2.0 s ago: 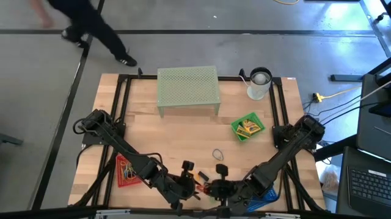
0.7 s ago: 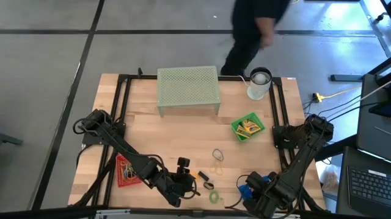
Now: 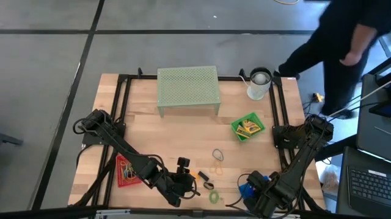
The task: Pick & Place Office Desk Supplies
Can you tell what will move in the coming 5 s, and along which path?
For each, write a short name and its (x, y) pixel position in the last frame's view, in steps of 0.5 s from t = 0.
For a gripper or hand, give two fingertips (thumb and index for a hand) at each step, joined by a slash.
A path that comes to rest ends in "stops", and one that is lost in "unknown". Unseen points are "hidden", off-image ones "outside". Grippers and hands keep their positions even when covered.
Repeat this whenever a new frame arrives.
yellow hair tie: (193, 175) (193, 175) (193, 175) (193, 175) hidden hidden hidden (204, 197) (202, 197) (202, 196) (202, 193)
human hand: (341, 60)/(344, 64) outside outside (306, 23)/(302, 27) outside (202, 18)/(206, 21) outside outside outside outside outside
robot's left gripper: (195, 179)/(193, 186) (195, 179)/(193, 186) (194, 179)/(192, 187) (192, 180)/(189, 188) (193, 176)/(190, 182) (191, 177)/(190, 178) (196, 177)/(196, 178) (201, 203)/(200, 204) (199, 200)/(199, 201) (200, 200)/(199, 201) (201, 193)/(200, 195)
robot's right gripper: (258, 194)/(259, 193) (258, 195)/(260, 192) (254, 194)/(258, 189) (249, 191)/(253, 186) (248, 190)/(252, 185) (242, 185)/(246, 180) (229, 186)/(231, 179) (209, 182)/(210, 174) (200, 192)/(199, 183) (201, 201)/(199, 194) (200, 194)/(199, 193)

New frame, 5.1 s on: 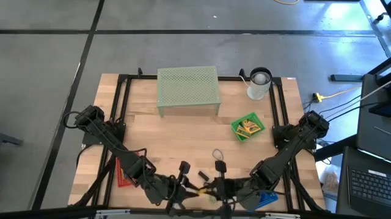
small black rectangular item: (203, 176) (203, 176) (203, 176) (203, 176) (203, 176) hidden hidden hidden hidden (205, 174) (200, 168)
robot's left gripper: (201, 190)/(200, 193) (198, 175)/(197, 182) (197, 175)/(197, 181) (198, 174)/(197, 180) (197, 174)/(196, 180) (197, 167)/(197, 173) (200, 169)/(198, 177) (202, 170)/(199, 177) (202, 171)/(201, 173) (200, 167)/(200, 167) (197, 164)/(197, 164)
robot's right gripper: (201, 192)/(201, 191) (227, 195)/(228, 194) (253, 200)/(254, 199) (257, 192)/(257, 192) (255, 192)/(257, 190) (257, 197)/(263, 190) (254, 195)/(260, 189) (247, 194)/(252, 187) (246, 193)/(251, 187) (241, 192)/(246, 185) (220, 185)/(223, 176)

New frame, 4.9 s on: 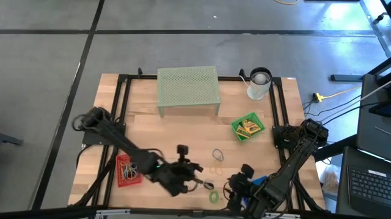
black elastic loop: (208, 186) (208, 186) (208, 186) (208, 186) hidden (208, 186) hidden hidden hidden hidden (195, 174)
robot's left gripper: (199, 165)/(199, 165) (192, 165)/(192, 165) (171, 168)/(171, 168) (135, 162)/(135, 163) (127, 166)/(128, 167) (126, 163)/(127, 167) (130, 159)/(132, 165) (160, 158)/(162, 164) (165, 160)/(167, 166) (170, 154)/(172, 160) (185, 165)/(185, 175)
robot's right gripper: (224, 188)/(227, 179) (211, 172)/(215, 163) (205, 168)/(209, 159) (204, 164)/(207, 155) (202, 160)/(206, 152) (202, 163)/(205, 154) (209, 173)/(211, 165) (209, 186)/(211, 177) (208, 187)/(210, 179) (209, 181)/(209, 181) (201, 171)/(201, 171)

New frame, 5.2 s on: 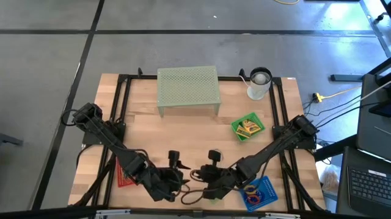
robot's left gripper: (191, 169)/(190, 179) (193, 170)/(191, 180) (190, 170)/(188, 180) (191, 170)/(190, 176) (190, 173)/(190, 173) (190, 174)/(190, 174) (190, 169)/(190, 170) (171, 179)/(171, 179) (135, 173)/(135, 173) (132, 170)/(132, 171) (129, 168)/(130, 171)
robot's right gripper: (196, 172)/(196, 172) (190, 169)/(191, 169) (190, 170)/(190, 170) (190, 170)/(190, 170) (190, 173)/(190, 173) (191, 177)/(191, 170) (207, 188)/(207, 178) (210, 191)/(210, 181) (208, 189)/(209, 180) (208, 188)/(209, 179) (207, 185)/(207, 176)

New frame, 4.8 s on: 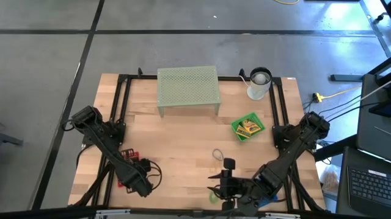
grey rubber band: (218, 155) (218, 155) (218, 155) hidden hidden hidden hidden (200, 150) (198, 164) (196, 181) (198, 186)
robot's left gripper: (129, 169)/(129, 170) (127, 169)/(128, 174) (136, 171)/(137, 175) (148, 163)/(149, 168) (159, 164)/(160, 169) (166, 166)/(166, 171) (169, 162)/(169, 167) (171, 158)/(172, 163) (179, 157)/(181, 160) (195, 176)/(194, 184) (198, 176)/(197, 184)
robot's right gripper: (208, 187)/(208, 178) (208, 178)/(209, 169) (221, 163)/(224, 156) (217, 158)/(221, 152) (210, 156)/(214, 151) (211, 157)/(214, 153) (212, 154)/(213, 153) (206, 153)/(206, 153) (195, 161)/(195, 160) (198, 185)/(198, 185) (199, 189)/(199, 189)

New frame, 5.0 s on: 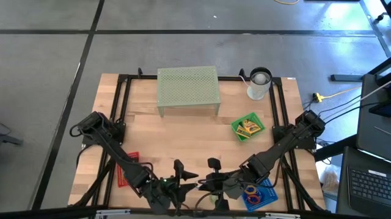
robot's left gripper: (198, 176)/(197, 184) (200, 181)/(198, 187) (199, 183)/(199, 183) (199, 183)/(199, 183) (188, 184)/(188, 184) (138, 174)/(138, 175) (127, 166)/(127, 167) (124, 159)/(125, 163) (142, 159)/(142, 162) (163, 158)/(164, 162) (161, 160)/(162, 165)
robot's right gripper: (199, 189)/(199, 189) (199, 189)/(199, 189) (199, 189)/(199, 189) (200, 193)/(199, 186) (215, 199)/(213, 188) (213, 199)/(212, 188) (213, 199)/(212, 188) (213, 199)/(212, 188) (212, 190)/(211, 179) (216, 174)/(219, 165) (217, 163)/(220, 155)

